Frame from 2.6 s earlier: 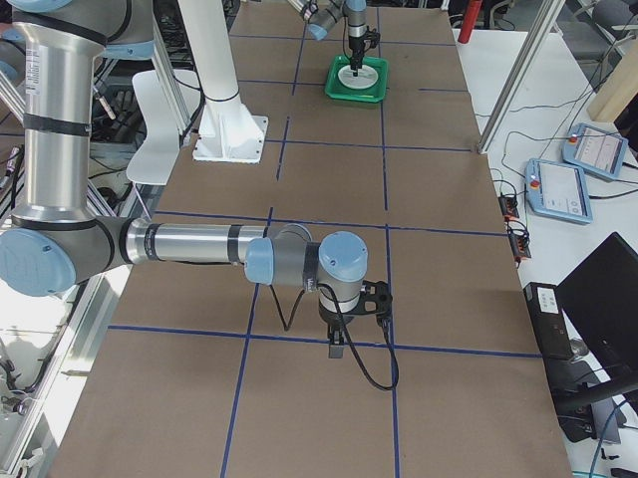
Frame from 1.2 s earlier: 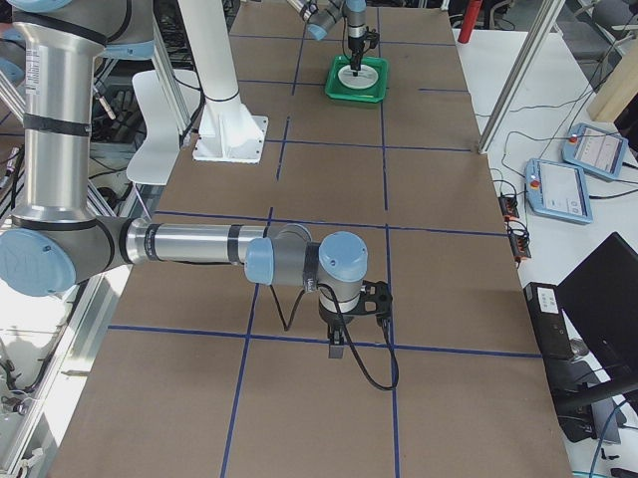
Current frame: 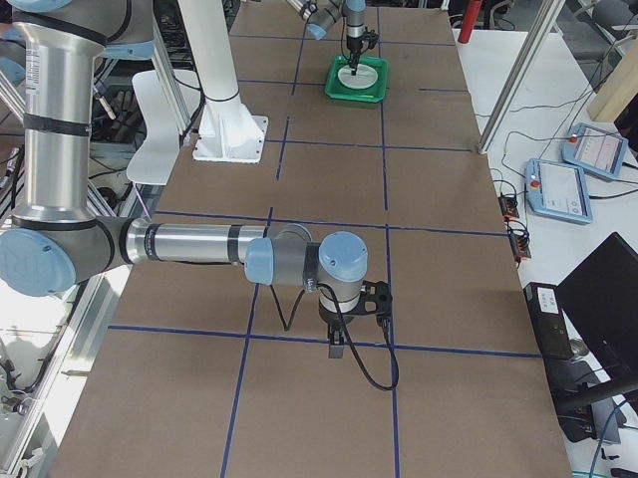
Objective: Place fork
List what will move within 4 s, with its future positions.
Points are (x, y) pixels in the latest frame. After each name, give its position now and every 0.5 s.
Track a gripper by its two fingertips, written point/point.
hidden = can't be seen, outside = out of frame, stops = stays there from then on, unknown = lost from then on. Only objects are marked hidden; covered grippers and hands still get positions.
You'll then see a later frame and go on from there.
pale plastic fork: (356, 74) (353, 68) (354, 64) (357, 59) stops
right gripper: (353, 75)/(354, 73) (351, 69)/(351, 67) (352, 65)/(352, 63) (355, 60)/(355, 58) (356, 59)/(356, 57) (357, 56)/(357, 53) (360, 42)/(361, 39) outside outside

